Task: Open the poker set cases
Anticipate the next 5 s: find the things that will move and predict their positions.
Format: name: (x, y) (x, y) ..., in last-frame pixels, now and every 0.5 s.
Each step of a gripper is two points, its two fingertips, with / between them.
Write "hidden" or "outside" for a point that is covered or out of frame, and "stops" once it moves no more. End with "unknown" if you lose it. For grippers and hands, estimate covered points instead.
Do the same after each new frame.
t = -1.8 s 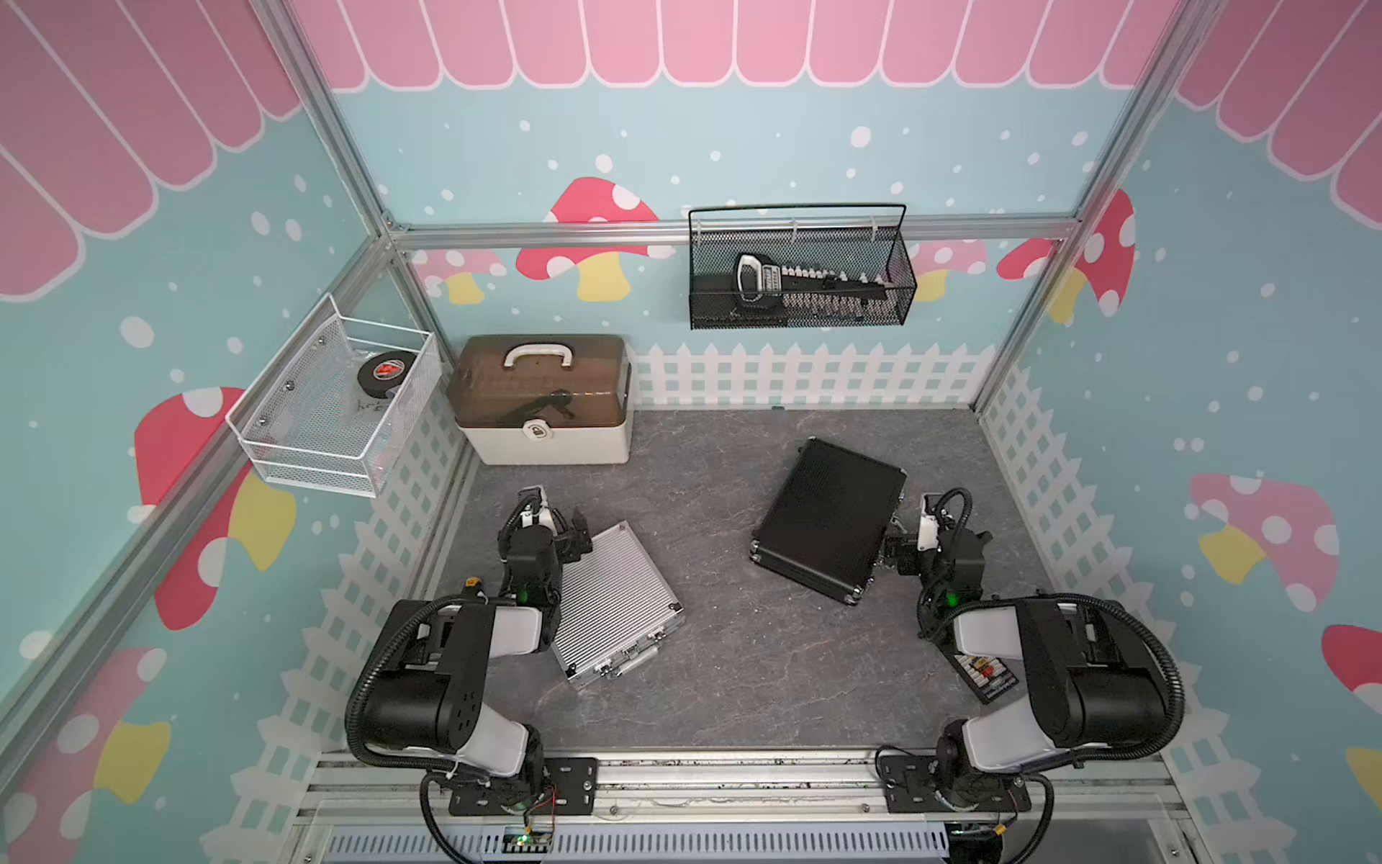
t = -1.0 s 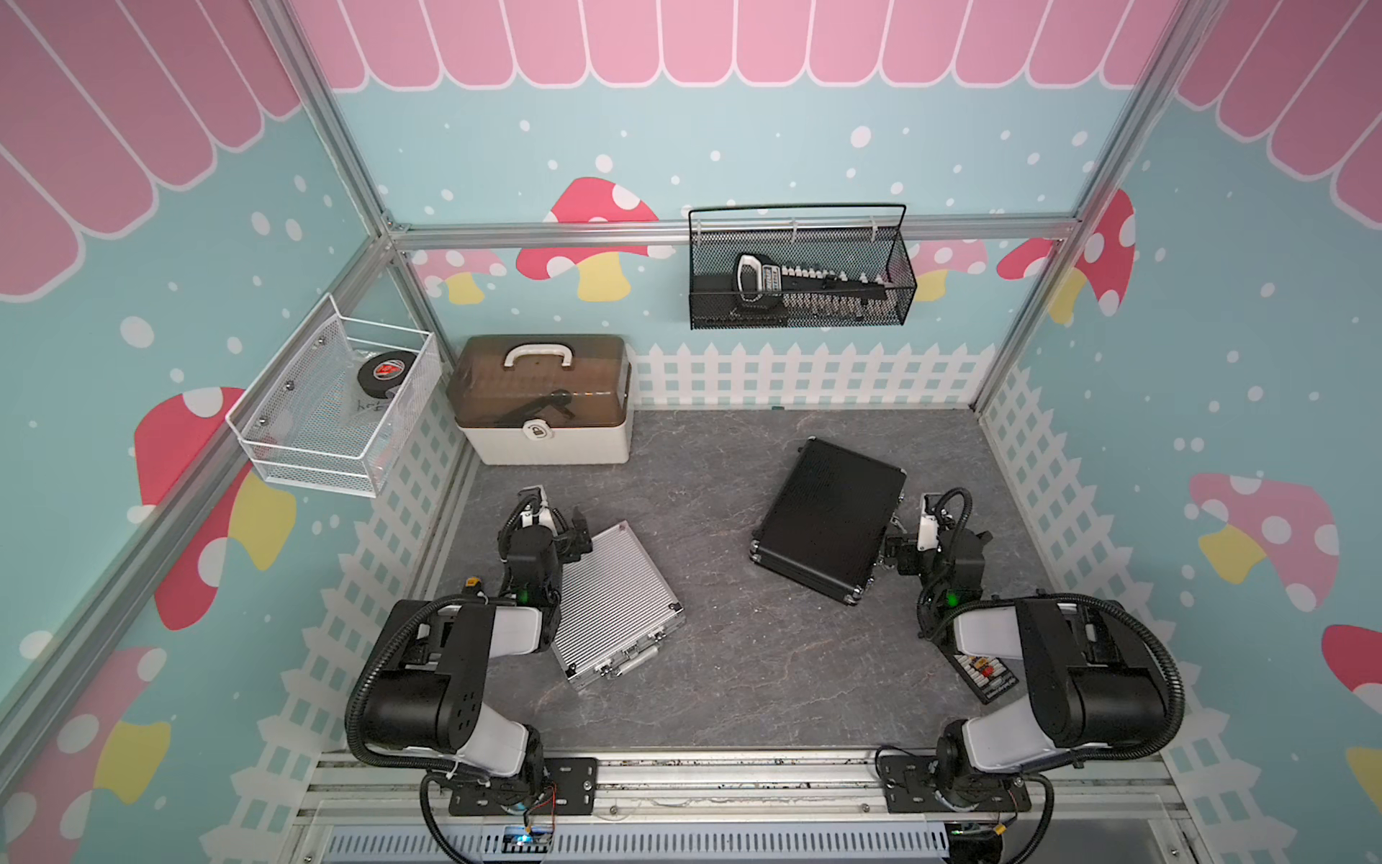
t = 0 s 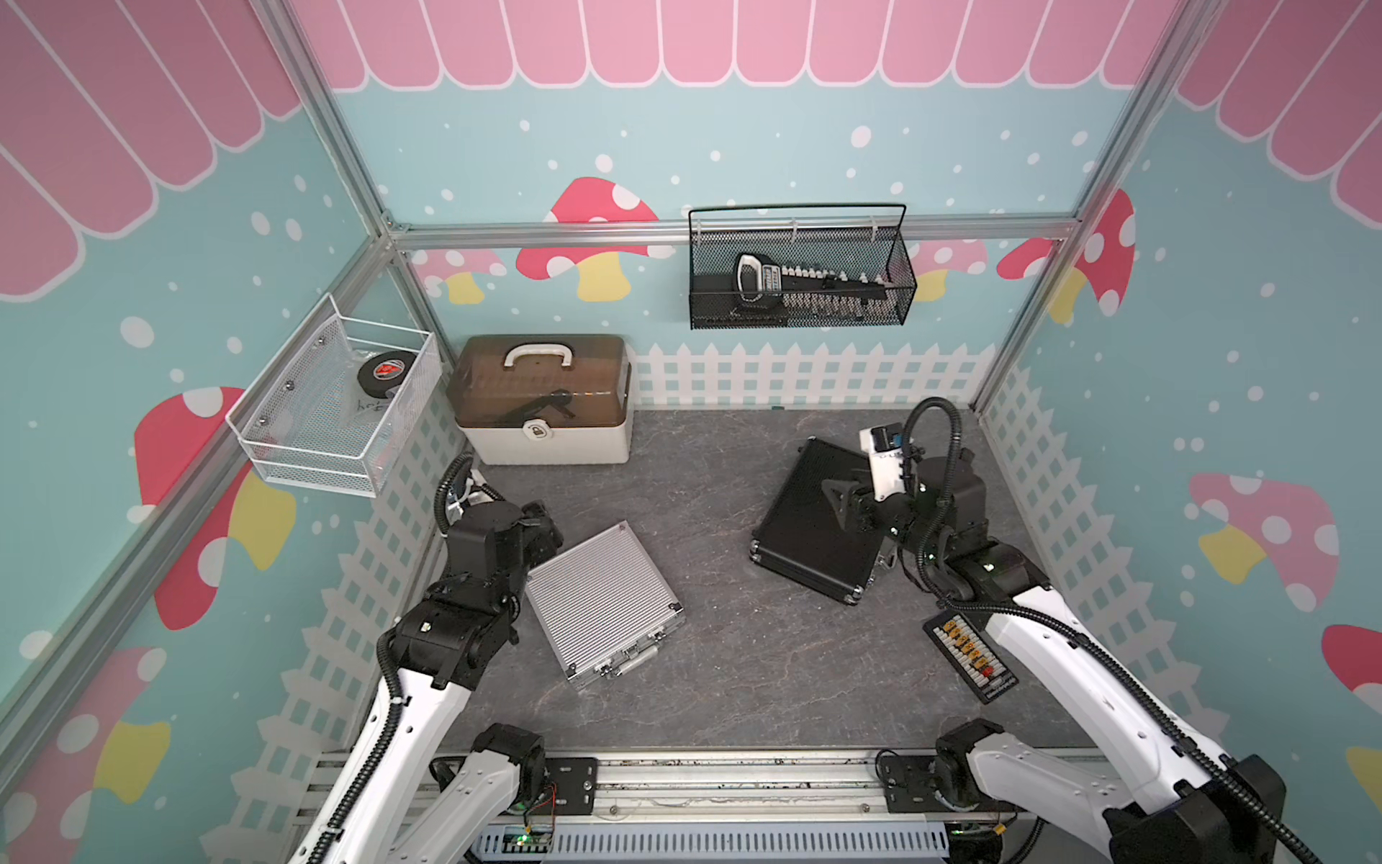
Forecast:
silver aluminium poker case: (605, 598) (605, 598) (622, 585) (639, 572) (650, 553) (657, 543) (662, 545) stops
robot's left gripper: (497, 525)/(540, 503) (532, 624)/(571, 596) (561, 633)/(592, 605) (581, 605)/(612, 580) (593, 576)/(624, 554) (602, 556)/(635, 536) (608, 562)/(641, 541) (614, 569)/(647, 547) stops
robot's right gripper: (829, 481)/(853, 475) (715, 553)/(743, 522) (664, 591)/(689, 570) (673, 582)/(702, 564) (685, 568)/(711, 555) (692, 578)/(717, 565) (703, 587)/(734, 567) (688, 632)/(714, 616) (683, 619)/(713, 605) (679, 615)/(706, 604) (680, 618)/(697, 610)

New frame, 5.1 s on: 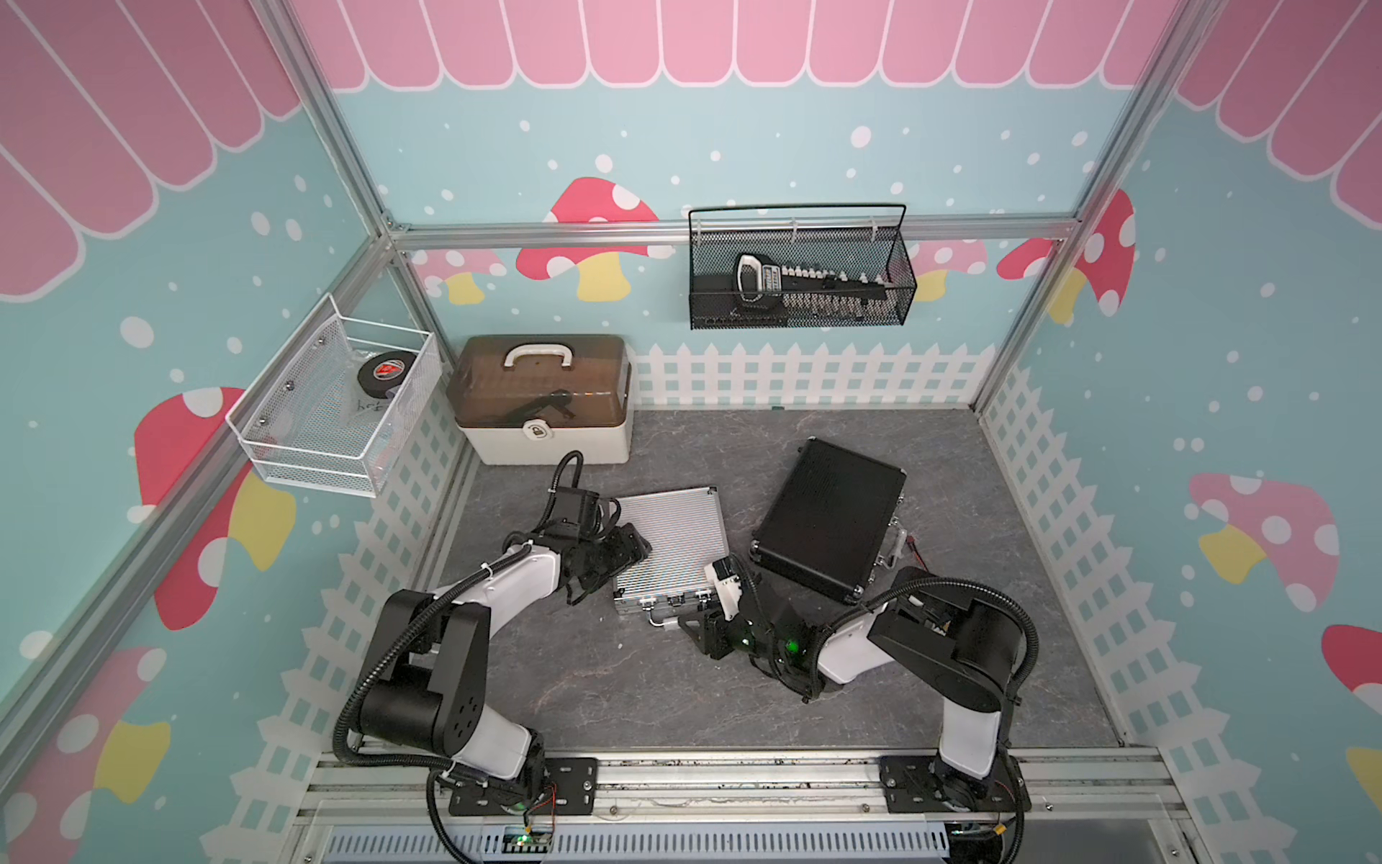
robot's left gripper: (616, 570)/(649, 549) (617, 571)/(650, 550) (613, 575)/(646, 554) (635, 522)/(677, 532) (675, 597)/(684, 646) (672, 589)/(680, 636) (674, 583)/(683, 627) (675, 583)/(683, 625) (672, 593)/(678, 632) (675, 601)/(679, 640) (678, 607)/(680, 646)
robot's right gripper: (680, 618)/(697, 610) (678, 612)/(693, 610) (692, 607)/(697, 609) (695, 604)/(697, 606) stops

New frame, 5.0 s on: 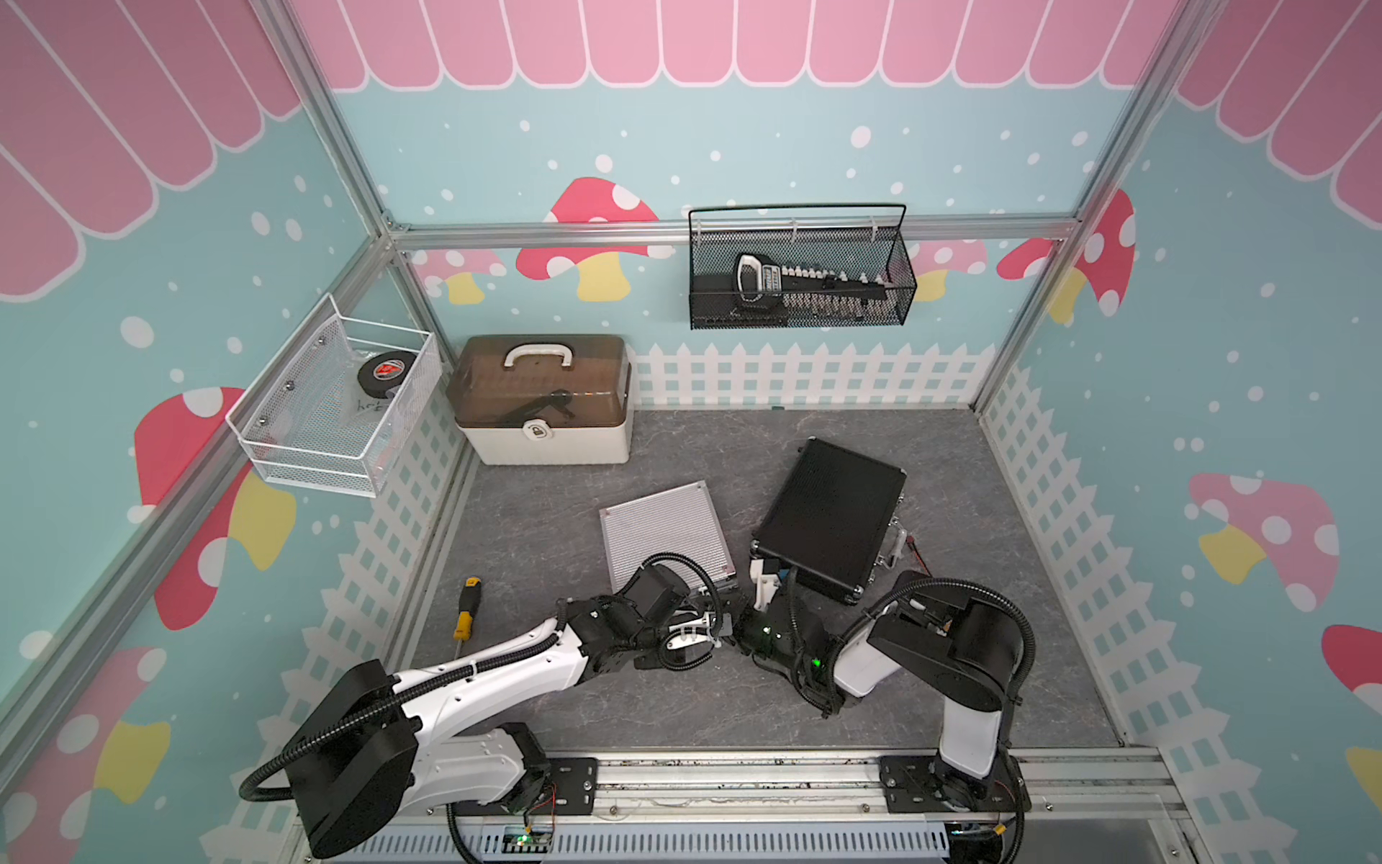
robot's left gripper: (678, 607)/(680, 646) (680, 613)/(682, 652) (681, 600)/(685, 650) (674, 580)/(687, 629) (607, 544)/(654, 556) (598, 585)/(634, 565) (610, 590)/(641, 567) stops
robot's right gripper: (699, 598)/(701, 600) (700, 593)/(701, 595) (700, 591)/(701, 593) (709, 601)/(713, 611) (732, 593)/(745, 607) (721, 595)/(745, 593) (700, 613)/(725, 610) (687, 613)/(711, 609) (689, 613)/(707, 609) (685, 621)/(705, 617) (685, 623)/(700, 621)

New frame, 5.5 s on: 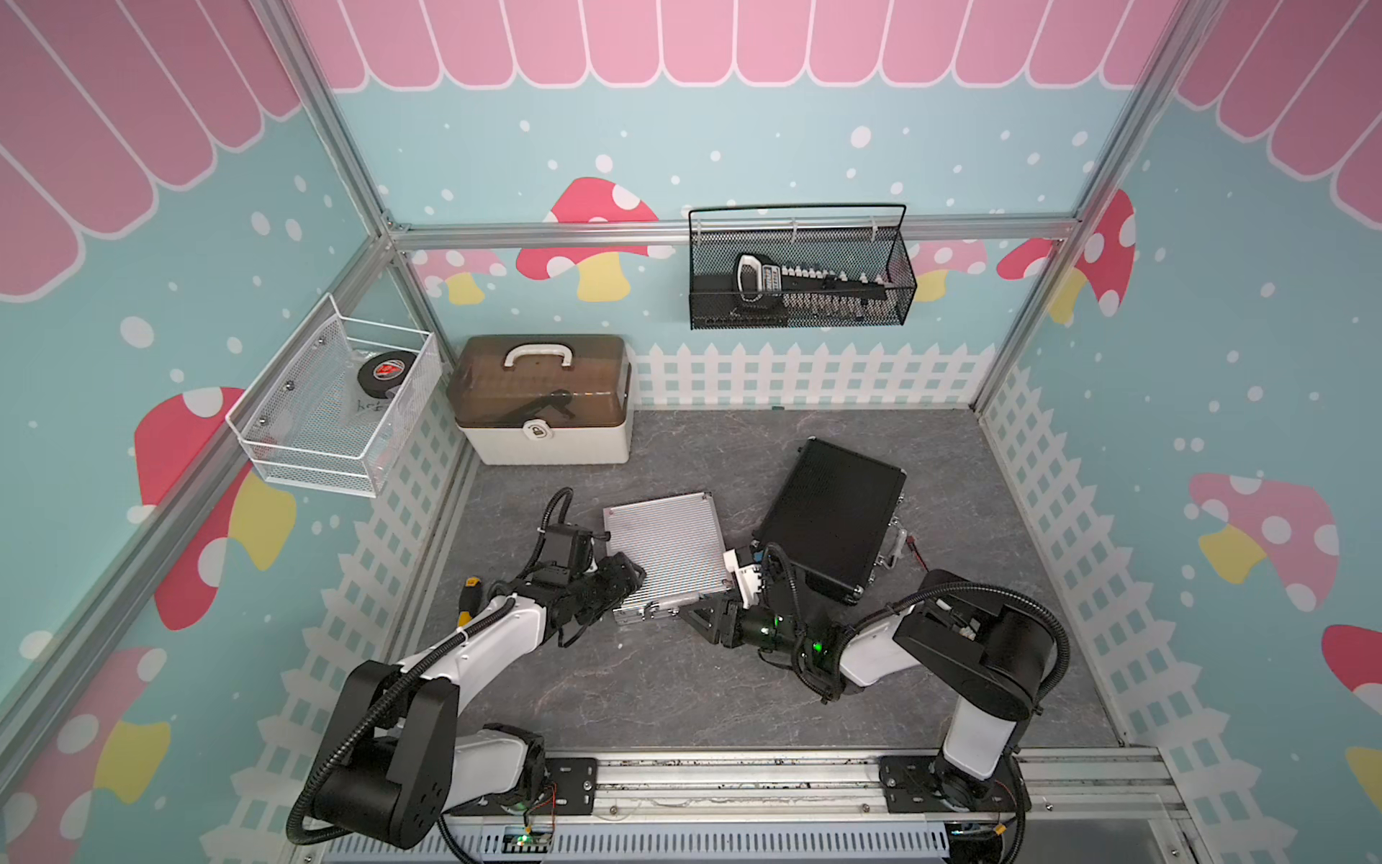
silver aluminium poker case: (665, 553) (665, 553) (665, 553) (665, 553) (665, 553) (670, 555) (673, 562) (676, 559) (678, 550) (676, 538) (674, 525)
robot's left gripper: (614, 597)/(643, 575) (611, 595)/(640, 572) (610, 591)/(637, 567) (612, 595)/(638, 571) (613, 595)/(638, 571) (610, 585)/(635, 560) (607, 554)/(630, 528) (607, 524)/(629, 495) (610, 493)/(629, 463) (612, 464)/(628, 430) (606, 458)/(623, 420)
robot's right gripper: (682, 608)/(694, 607) (684, 602)/(698, 602) (720, 570)/(743, 572) (710, 573)/(735, 576) (710, 579)/(732, 581) (713, 569)/(733, 571) (717, 548)/(737, 550) (720, 514)/(738, 520) (723, 474)/(738, 485) (723, 442)/(735, 457) (716, 429)/(728, 448)

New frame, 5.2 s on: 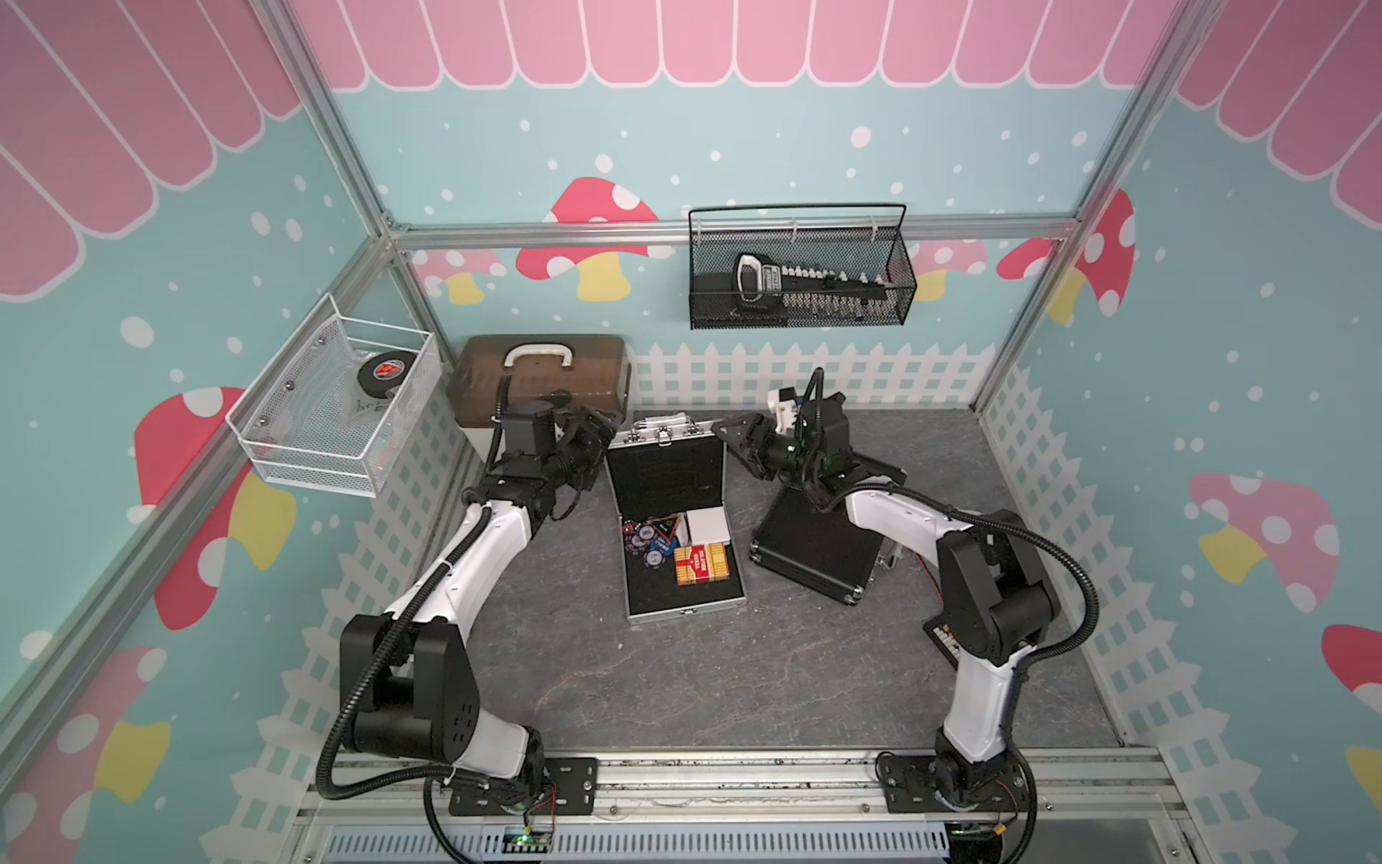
silver aluminium poker case: (674, 521) (672, 521) (672, 521) (672, 521) (672, 521) (672, 521) (672, 521) (670, 519) (663, 513) (654, 505) (645, 498)
robot's left gripper: (603, 454)/(619, 416) (598, 450)/(615, 406) (580, 444)/(595, 401) (546, 439)/(587, 408) (697, 543)/(745, 560) (789, 579)/(818, 594) (779, 584)/(802, 591) (762, 589)/(785, 594) (731, 576)/(753, 578) (707, 570)/(738, 571) (712, 558)/(746, 560)
robot's right gripper: (714, 425)/(725, 444) (710, 418)/(723, 441) (712, 418)/(731, 442) (745, 417)/(773, 430) (808, 499)/(836, 504) (850, 512)/(877, 520) (850, 521)/(877, 531) (851, 521)/(879, 531) (856, 533)/(888, 548) (847, 551)/(880, 567) (831, 570)/(861, 586)

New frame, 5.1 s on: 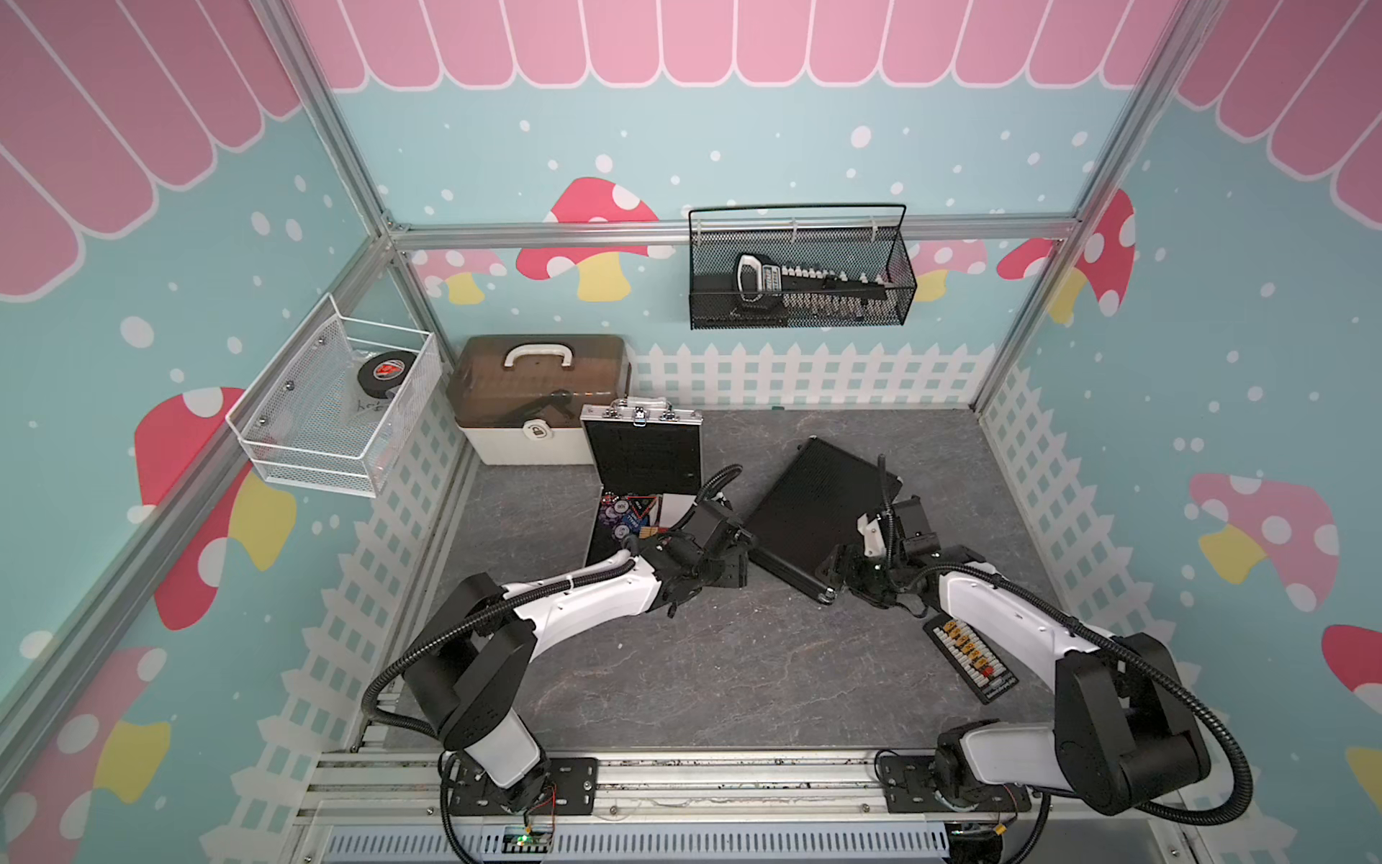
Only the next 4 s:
black poker case: (818, 518) (812, 518) (812, 518) (815, 522) (820, 531) (823, 544) (829, 553) stops
robot's left gripper: (710, 558)/(745, 560) (710, 551)/(749, 551) (735, 564)/(772, 557) (744, 550)/(779, 539) (739, 547)/(775, 537) (737, 528)/(772, 518) (748, 512)/(786, 503) (764, 536)/(802, 535) (755, 559)/(792, 558)
robot's right gripper: (818, 572)/(848, 586) (830, 514)/(862, 530) (869, 459)/(903, 472) (853, 457)/(879, 468) (865, 497)/(893, 510) (868, 531)/(902, 549) (901, 539)/(942, 563) (849, 617)/(875, 632) (840, 615)/(864, 631)

